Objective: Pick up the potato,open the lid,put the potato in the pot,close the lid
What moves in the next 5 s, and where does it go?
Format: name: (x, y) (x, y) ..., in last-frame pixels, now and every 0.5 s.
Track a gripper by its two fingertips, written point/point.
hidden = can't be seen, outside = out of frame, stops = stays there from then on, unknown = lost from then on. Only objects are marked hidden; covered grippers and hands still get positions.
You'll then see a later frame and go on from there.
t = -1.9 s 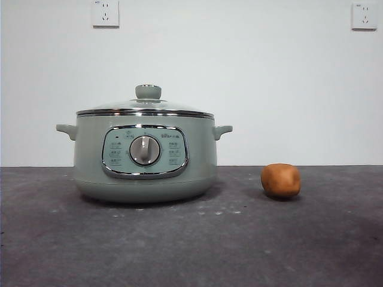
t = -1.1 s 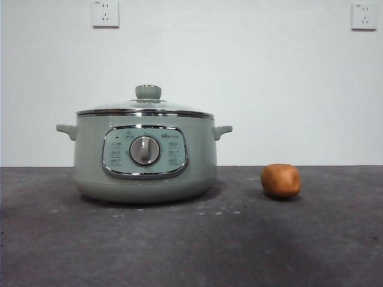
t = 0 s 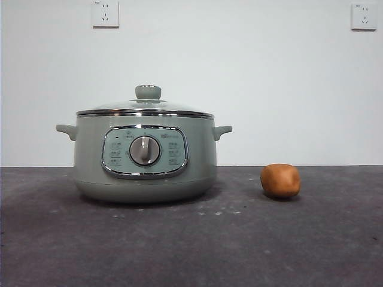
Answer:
brown potato: (281, 181) (281, 181) (281, 181) (281, 181) (281, 181) (284, 166) (295, 85) hidden hidden hidden hidden
left gripper: outside outside outside outside outside outside outside (116, 47)/(153, 36) (128, 77)/(163, 72) (137, 95)/(162, 96) (138, 97)/(160, 98)
right gripper: outside outside (325, 10)/(376, 42) (280, 82)/(328, 100) (257, 153)/(301, 159) (268, 165)/(300, 162) (278, 82)/(314, 79) outside outside outside outside

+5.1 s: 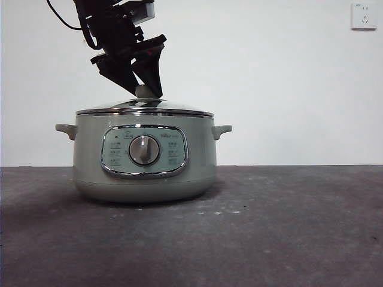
brown potato: hidden hidden (241, 19) (149, 68) hidden hidden hidden hidden hidden hidden hidden
glass pot lid with green knob: (145, 103) (121, 33) hidden hidden hidden hidden hidden hidden (82, 10) (114, 33) (137, 65)
left gripper: (138, 97)/(160, 97) (111, 20)/(134, 17) outside outside outside outside outside outside outside (109, 23)/(134, 20) (128, 50)/(151, 50)
right gripper: outside outside (228, 8)/(261, 21) (135, 62)/(165, 69) (147, 141)/(176, 141) (138, 127)/(169, 128) (139, 53)/(171, 63) (142, 0)/(174, 13) outside outside outside

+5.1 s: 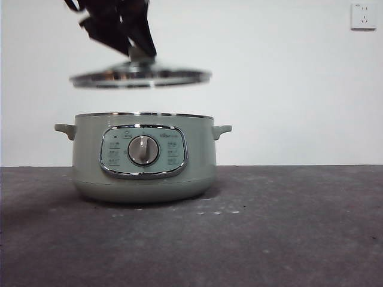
glass pot lid with green knob: (141, 72) (146, 102) stops
left gripper: (132, 57)/(155, 57) (139, 94)/(160, 95) (138, 95)/(160, 96) (138, 96)/(162, 97) (136, 74)/(162, 70) (136, 36)/(158, 25) outside outside outside outside outside

